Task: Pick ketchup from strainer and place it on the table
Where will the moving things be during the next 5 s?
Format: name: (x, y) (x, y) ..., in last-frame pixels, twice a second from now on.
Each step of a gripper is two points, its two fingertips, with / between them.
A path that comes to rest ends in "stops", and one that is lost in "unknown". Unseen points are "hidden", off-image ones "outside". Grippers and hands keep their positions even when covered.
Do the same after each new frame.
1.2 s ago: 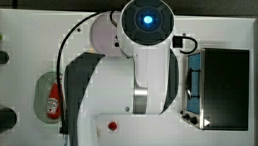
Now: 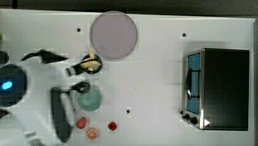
red ketchup bottle: hidden (56, 98) (56, 98) (56, 98) (56, 97) (57, 97) (45, 90) (35, 80) (64, 58) hidden hidden
gripper: (84, 85)/(61, 76) (39, 96)/(14, 95) (47, 101)/(26, 103) (59, 101)/(40, 101) (61, 104)/(44, 104) (59, 103)/(47, 102) (42, 104)/(28, 101) (30, 91)/(14, 87) (70, 68)/(56, 61) (130, 58)/(117, 50) (149, 71)/(137, 64)

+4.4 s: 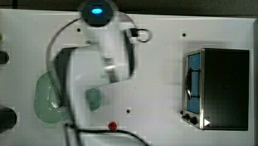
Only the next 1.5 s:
gripper: (119, 59)/(107, 51) (149, 69)/(137, 61) (140, 83)/(129, 77) (140, 87)/(124, 81)

